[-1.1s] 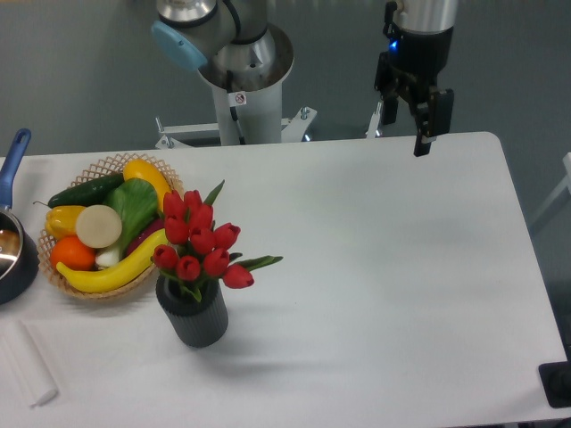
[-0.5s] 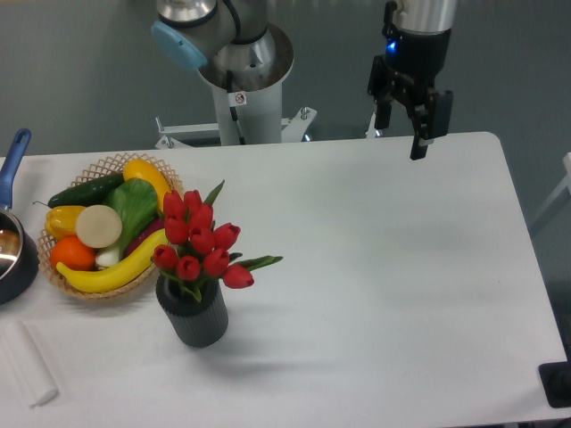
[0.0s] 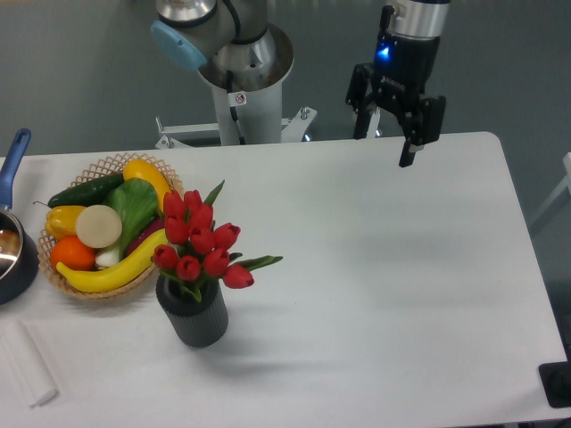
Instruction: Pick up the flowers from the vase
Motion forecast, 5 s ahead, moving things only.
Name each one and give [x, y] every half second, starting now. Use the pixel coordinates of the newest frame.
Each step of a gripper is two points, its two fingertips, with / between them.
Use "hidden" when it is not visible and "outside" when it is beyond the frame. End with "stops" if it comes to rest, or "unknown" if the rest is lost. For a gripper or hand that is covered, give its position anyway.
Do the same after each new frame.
gripper: [403, 165]/[359, 139] [378, 187]/[324, 165] [333, 212]/[283, 186] [287, 242]/[248, 208] [243, 253]/[208, 215] [238, 265]/[203, 226] [239, 276]/[204, 236] [221, 288]/[190, 246] [214, 292]/[183, 249] [204, 292]/[179, 255] [192, 289]/[177, 266]

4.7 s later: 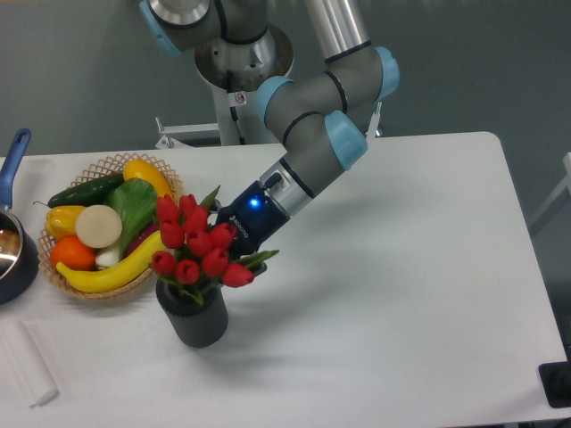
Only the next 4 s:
red tulip bouquet: [199, 250] [190, 252] [186, 251] [190, 236] [200, 219] [208, 204] [214, 192] [236, 181] [274, 177]
gripper: [200, 291]/[178, 260] [190, 288]/[176, 267] [186, 281]/[173, 262] [189, 272]/[173, 253] [201, 256]/[182, 237] [212, 244]/[191, 225] [206, 234]/[184, 214] [228, 226]/[203, 205] [258, 222]/[231, 202]

